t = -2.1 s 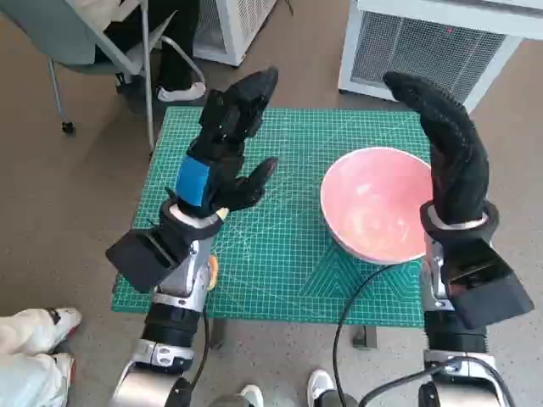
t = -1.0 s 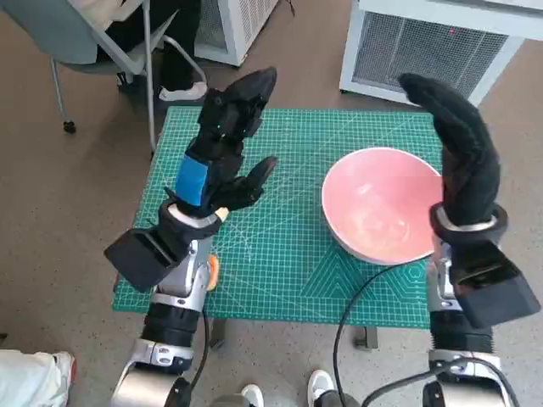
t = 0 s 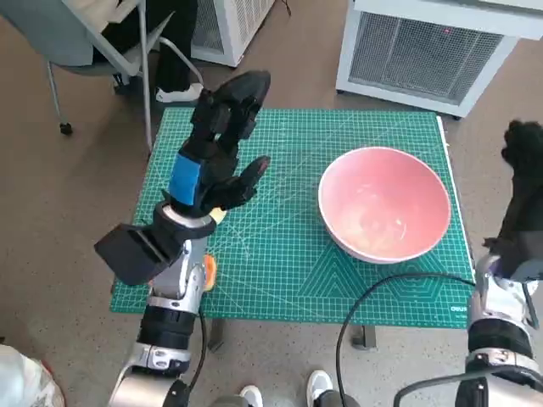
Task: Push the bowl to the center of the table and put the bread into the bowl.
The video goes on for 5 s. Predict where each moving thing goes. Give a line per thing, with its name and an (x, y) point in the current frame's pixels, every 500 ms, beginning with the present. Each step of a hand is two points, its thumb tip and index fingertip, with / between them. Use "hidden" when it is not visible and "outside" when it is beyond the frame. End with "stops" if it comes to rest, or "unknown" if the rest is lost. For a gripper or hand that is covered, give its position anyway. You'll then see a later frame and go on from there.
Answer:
pink bowl: (385, 205) (376, 203) (368, 200) (359, 198) (337, 197) (317, 194) stops
hand on the left: (267, 159)/(266, 74) (260, 161)/(258, 75) (253, 163)/(249, 77) (245, 165)/(241, 79) (238, 167)/(231, 85) (229, 167)/(219, 89) (190, 192)/(181, 115) (164, 235)/(176, 163) (157, 278)/(188, 213) (168, 293)/(203, 232) (174, 289)/(209, 237)
hand on the right: (541, 144)/(518, 124) (514, 145)/(487, 129) (486, 146)/(456, 135) (458, 147)/(426, 141) (436, 130)/(404, 127) (412, 114)/(380, 114) (432, 93)/(397, 89) (447, 82)/(397, 50) (444, 121)/(372, 62) (440, 139)/(365, 74) (441, 142)/(365, 77)

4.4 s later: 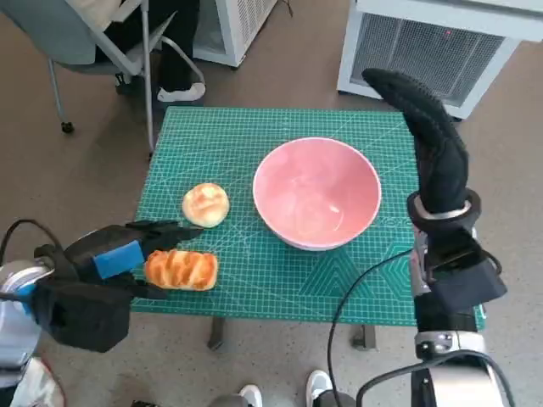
long striped bread: (181, 270) (182, 269) (184, 267) (187, 261) (204, 209) (254, 145) (302, 145) (309, 173) (312, 211) (309, 210) (325, 204)
hand on the left: (166, 294)/(202, 231) (172, 290)/(208, 236) (179, 285)/(213, 241) (182, 280)/(214, 246) (199, 232)/(231, 189) (248, 171)/(283, 124) (293, 164)/(332, 123) (296, 179)/(340, 151) (292, 179)/(343, 151) (256, 159)/(306, 104) (215, 159)/(261, 101)
hand on the right: (440, 138)/(365, 74) (441, 141)/(365, 76) (442, 144)/(366, 78) (443, 146)/(366, 79) (445, 147)/(368, 79) (446, 147)/(369, 79) (451, 149)/(375, 79) (462, 155)/(386, 82) (468, 159)/(394, 83) stops

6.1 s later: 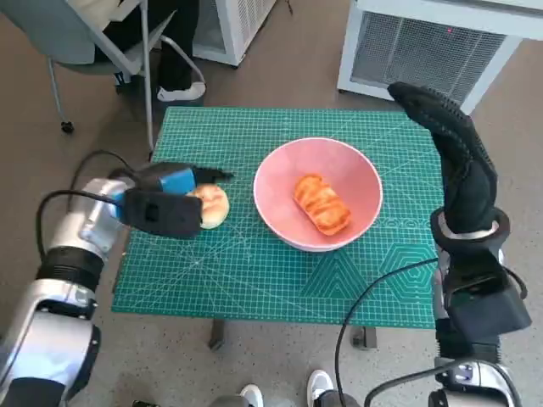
round bread bun: (206, 205) (203, 202) (199, 199) (200, 173) (229, 116) (290, 139) (292, 164) (300, 207) (302, 217) stops
hand on the left: (195, 218)/(232, 176) (196, 217)/(229, 180) (196, 216)/(226, 185) (202, 194)/(227, 165) (237, 139)/(259, 105) (293, 161)/(325, 130) (291, 180)/(333, 142) (303, 160)/(351, 96) (308, 132)/(346, 37) (282, 114)/(293, 6) (267, 115)/(272, 8)
hand on the right: (467, 161)/(390, 88) (468, 161)/(391, 88) (469, 161)/(392, 88) (470, 161)/(392, 87) (469, 161)/(391, 87) (469, 161)/(391, 87) (478, 161)/(399, 86) (488, 158)/(407, 82) (496, 154)/(416, 75) (507, 136)/(425, 53) (509, 119)/(422, 31)

